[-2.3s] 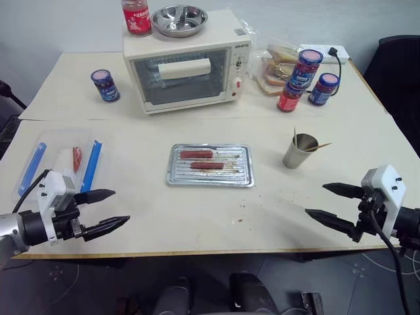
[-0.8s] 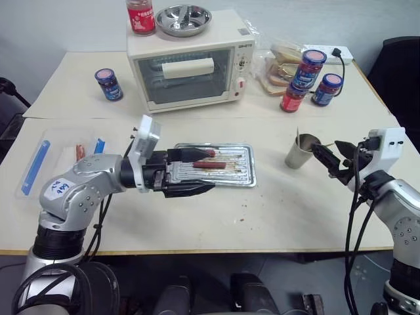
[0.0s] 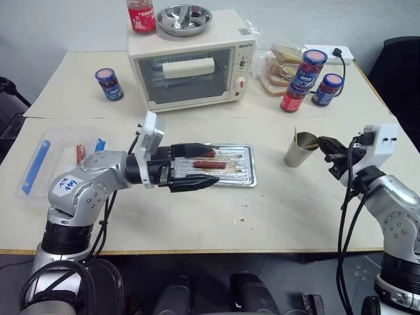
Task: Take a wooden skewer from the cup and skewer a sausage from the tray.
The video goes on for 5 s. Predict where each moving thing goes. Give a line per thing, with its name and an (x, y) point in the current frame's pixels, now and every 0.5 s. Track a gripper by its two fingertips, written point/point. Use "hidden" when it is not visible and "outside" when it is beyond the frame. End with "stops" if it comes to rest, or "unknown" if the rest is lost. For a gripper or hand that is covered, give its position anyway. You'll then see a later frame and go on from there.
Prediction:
wooden skewer: (311, 148) (288, 141) (253, 140) (240, 138) (237, 138) (237, 138) (215, 132) (170, 148) (146, 161) (147, 158) (149, 156)
left gripper: (220, 179)/(214, 149) (217, 174)/(210, 144) (223, 165)/(214, 136) (231, 151)/(225, 135) (235, 148)/(230, 137) (238, 144)/(234, 138) (213, 138)/(210, 134) (164, 155)/(161, 152) (140, 168)/(137, 164) (142, 165)/(140, 161) (145, 162)/(142, 158)
right gripper: (318, 140)/(322, 137) (304, 125)/(306, 122) (275, 124)/(277, 121) (263, 123)/(265, 119) (260, 122)/(262, 118) (260, 121)/(262, 117) (258, 124)/(261, 122) (232, 149)/(236, 138) (208, 167)/(214, 147) (207, 168)/(213, 153) (207, 168)/(211, 159)

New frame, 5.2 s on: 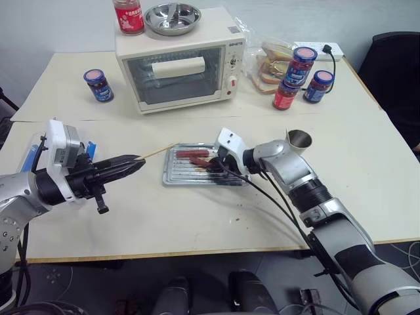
wooden skewer: (150, 155) (171, 169) (198, 186) (196, 186) (196, 185) stops
red sausage: (205, 164) (227, 177) (255, 193) (253, 192) (251, 192) (251, 191) (249, 190) stops
left gripper: (146, 161)/(143, 157) (163, 173)/(161, 169) (184, 189)/(183, 183) (183, 189)/(182, 183) (183, 188)/(182, 182) stops
right gripper: (207, 169)/(210, 161) (233, 183)/(235, 174) (265, 201)/(266, 190) (263, 200)/(264, 189) (260, 201)/(261, 190) (259, 201)/(260, 189) (258, 200)/(259, 189) stops

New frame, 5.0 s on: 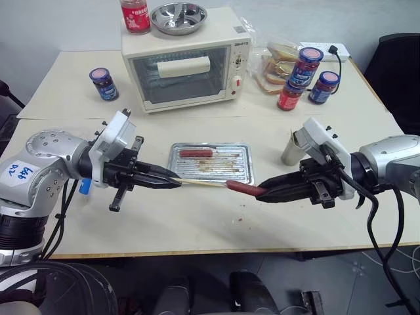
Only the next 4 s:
wooden skewer: (195, 182) (195, 179) (197, 180) (199, 180) (186, 178) (135, 149) (73, 155) (39, 173) (68, 175)
red sausage: (247, 189) (246, 190) (245, 189) (239, 189) (223, 180) (166, 128) (89, 129) (43, 150) (64, 159)
left gripper: (182, 185)/(181, 179) (182, 181)/(182, 176) (186, 182)/(185, 176) (191, 182)/(191, 176) (177, 182)/(176, 176) (131, 158)/(128, 153) (74, 165)/(70, 162) (35, 182)/(28, 181) (33, 191)/(13, 192)
right gripper: (256, 199)/(257, 188) (255, 199)/(256, 188) (254, 199)/(255, 187) (249, 199)/(249, 186) (241, 194)/(239, 178) (221, 162)/(225, 138) (211, 155)/(218, 124) (210, 155)/(218, 124) (216, 156)/(224, 126)

